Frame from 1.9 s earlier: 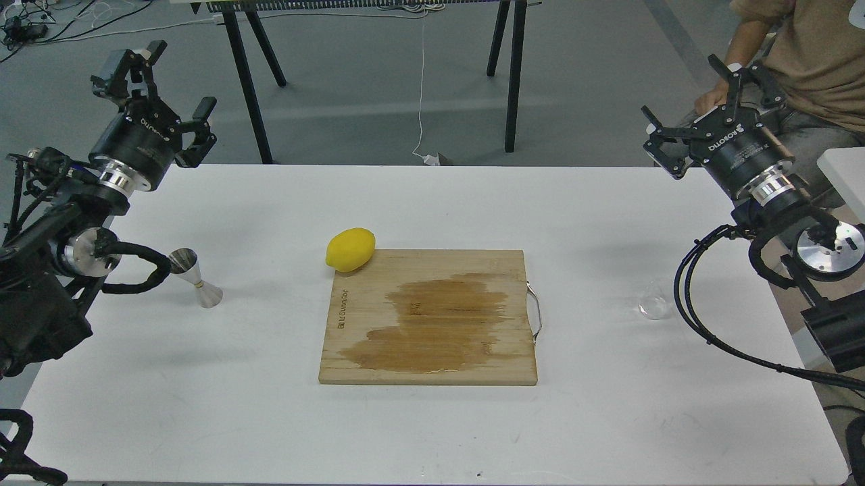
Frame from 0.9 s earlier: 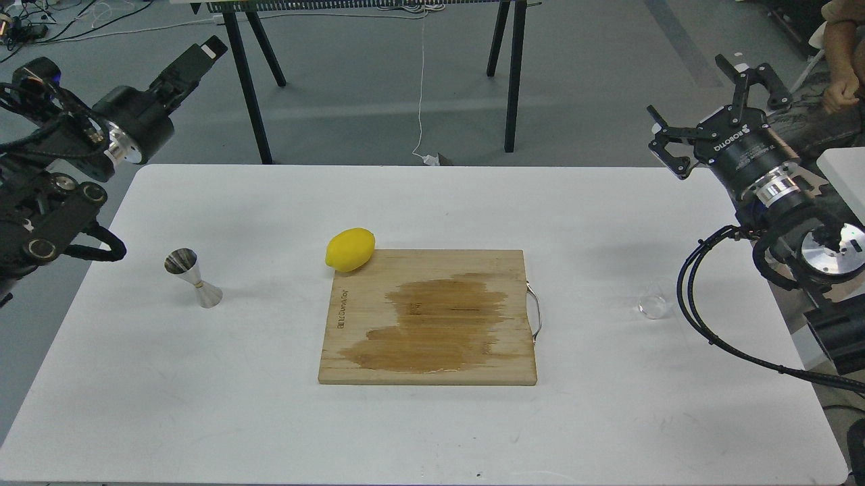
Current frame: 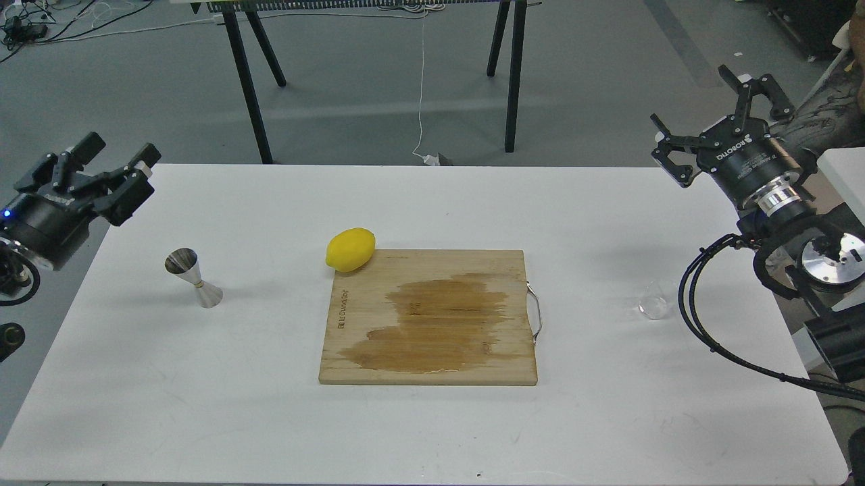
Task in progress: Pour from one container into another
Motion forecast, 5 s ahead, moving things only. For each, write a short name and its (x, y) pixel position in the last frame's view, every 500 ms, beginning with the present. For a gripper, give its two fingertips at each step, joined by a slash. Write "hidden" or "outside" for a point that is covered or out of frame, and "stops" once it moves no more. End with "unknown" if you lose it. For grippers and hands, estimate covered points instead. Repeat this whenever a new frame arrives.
steel jigger: (195, 278) (195, 278) (195, 278) (195, 278) (195, 278) (195, 278) (195, 278) (195, 277) (196, 267) (232, 242) (403, 210)
robot's left gripper: (143, 153)/(88, 142) (151, 253)/(100, 246) (182, 302)/(135, 300) (197, 307)/(150, 308) (209, 288)/(162, 289) (217, 280)/(172, 280) (224, 269)/(181, 270) (215, 265)/(188, 266) (203, 268)/(196, 268) (226, 224)/(223, 224) (420, 204)/(419, 203)
robot's right gripper: (718, 76)/(655, 119) (725, 77)/(662, 118) (729, 77)/(666, 118) (739, 75)/(674, 116) (740, 76)/(675, 116) (743, 74)/(677, 114) (743, 75)/(678, 115) (745, 73)/(679, 113) (745, 73)/(679, 113) (746, 76)/(679, 116) (760, 99)/(697, 136)

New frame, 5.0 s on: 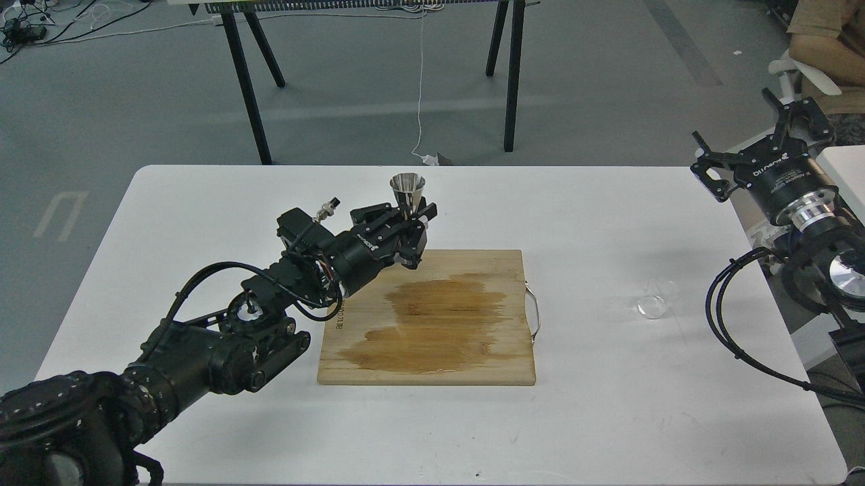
steel jigger: (409, 209) (443, 246) (452, 264) (443, 296) (434, 303) (431, 313) (433, 320) stops
robot's left gripper: (421, 209)/(420, 208) (450, 249)/(449, 248) (468, 268)/(464, 263) (454, 302)/(451, 299) (451, 308)/(442, 298) (450, 314)/(432, 295) (453, 324)/(422, 290) (452, 338)/(421, 305) (454, 337)/(421, 305) (438, 336)/(406, 304) (405, 338)/(373, 308)

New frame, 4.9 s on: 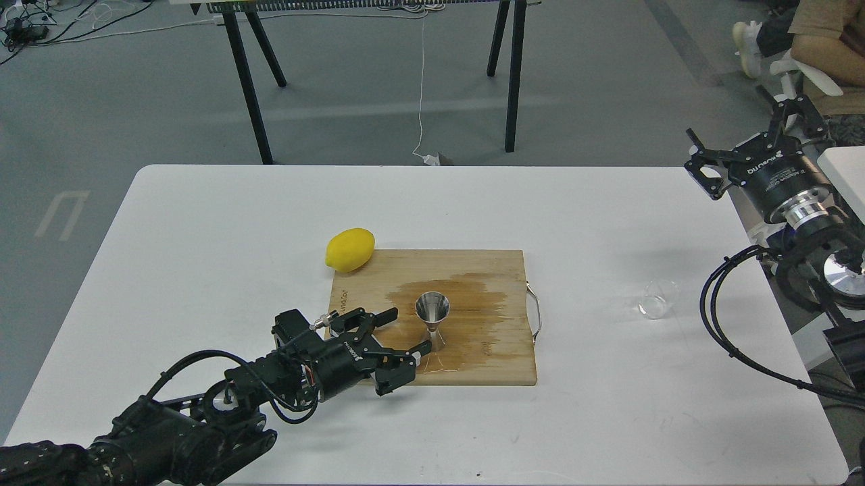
robot's left gripper: (420, 344)/(389, 314) (263, 207)/(223, 199) (99, 79)/(134, 133) (92, 66)/(143, 118) (118, 94)/(164, 144) (121, 98)/(167, 147) (135, 104)/(180, 152) (136, 107)/(180, 155) (137, 115)/(181, 162) (140, 121)/(183, 168) (139, 123)/(182, 169)
robot's right gripper: (755, 96)/(691, 134) (750, 97)/(686, 134) (668, 86)/(614, 131) (774, 167)/(722, 184) (784, 277)/(736, 286) (719, 316)/(675, 324) (695, 311)/(651, 319) (683, 302)/(639, 311) (670, 299)/(629, 307) (669, 297)/(636, 303) (666, 294)/(638, 300)

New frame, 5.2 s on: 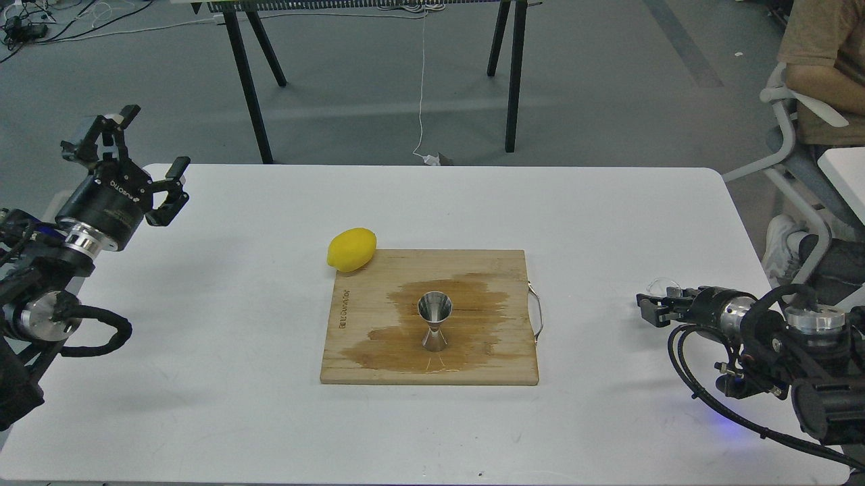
small clear glass beaker: (660, 298) (659, 294) (637, 259) (556, 181) (478, 210) (453, 243) (446, 243) (440, 247) (422, 252) stops
robot's left gripper: (138, 124)/(182, 170) (138, 127)/(181, 173) (141, 129)/(184, 175) (156, 141)/(195, 187) (192, 147)/(228, 192) stops
robot's right gripper: (665, 295)/(640, 300) (662, 293)/(642, 298) (648, 245)/(627, 254) (535, 164)/(523, 190) (459, 188)/(461, 219) (437, 226)/(446, 252) (434, 235)/(447, 256) (426, 241)/(441, 258) (407, 248)/(423, 265) stops

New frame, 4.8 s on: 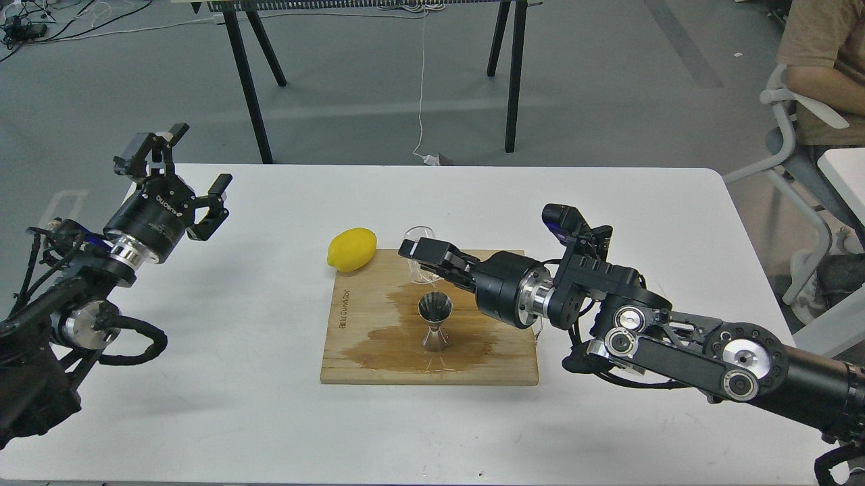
small clear glass beaker: (422, 255) (426, 258) (426, 257) (527, 182) (625, 216) (661, 266) (664, 282) stops
robot's right gripper: (407, 252)/(425, 264) (412, 256)/(430, 266) (410, 254)/(429, 263) (473, 139)/(464, 169) (646, 208)/(623, 210) (662, 265)/(639, 264) (669, 277)/(645, 276) (666, 284)/(638, 285) (672, 286)/(632, 288) (654, 283)/(650, 283) (675, 283)/(641, 285)

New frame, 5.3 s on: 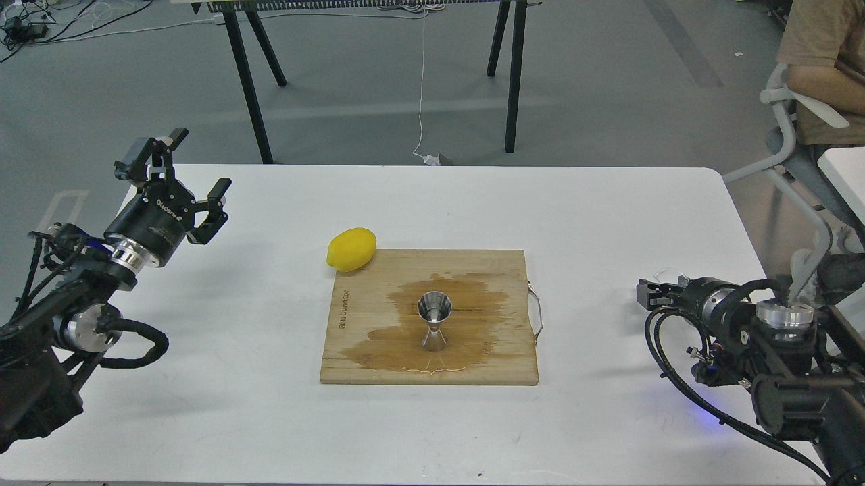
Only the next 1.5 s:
robot's left gripper: (187, 146)/(223, 191) (187, 147)/(223, 192) (181, 145)/(218, 190) (143, 91)/(187, 140)
robot's right gripper: (684, 284)/(637, 287) (684, 278)/(635, 282) (697, 244)/(645, 251) (703, 36)/(641, 79)

